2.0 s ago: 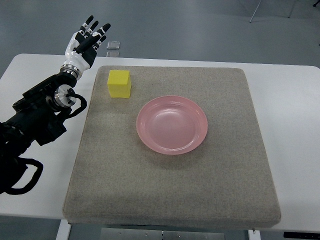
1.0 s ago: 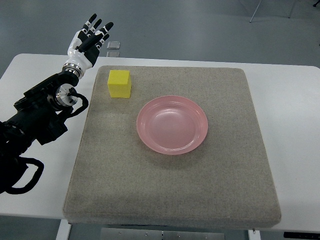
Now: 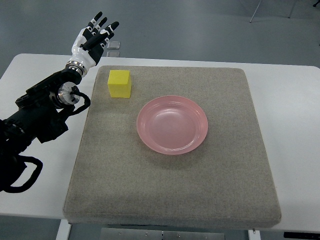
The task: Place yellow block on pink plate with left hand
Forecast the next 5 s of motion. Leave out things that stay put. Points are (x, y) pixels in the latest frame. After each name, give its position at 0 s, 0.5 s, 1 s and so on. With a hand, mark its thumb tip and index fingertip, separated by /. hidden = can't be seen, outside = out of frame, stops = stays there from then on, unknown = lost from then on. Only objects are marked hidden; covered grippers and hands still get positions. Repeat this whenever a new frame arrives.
yellow block: (119, 83) (119, 83) (119, 83) (119, 83) (119, 83) (119, 83) (119, 83) (119, 84) (117, 83) (126, 79) (154, 84)
black and white robot hand: (118, 23)/(102, 13) (144, 33)/(130, 12) (147, 54)/(149, 19) (126, 75)/(141, 42) (114, 91)/(135, 63) (117, 98)/(136, 69) (117, 97)/(137, 69) (120, 96)/(133, 78) (121, 91)/(129, 80) (130, 87)/(137, 76) (157, 93)/(166, 82)

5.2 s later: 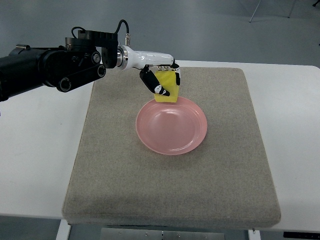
yellow block: (166, 86) (180, 106) (177, 112) (179, 113) stops
black and white robot hand: (169, 95)/(178, 85) (181, 115)/(192, 106) (178, 121)/(189, 113) (176, 123)/(198, 104) (166, 116)/(195, 89) (146, 95)/(169, 65) (123, 70)/(136, 35) (116, 46)/(108, 8) (113, 36)/(98, 10) (110, 32)/(93, 15) (110, 33)/(92, 17)

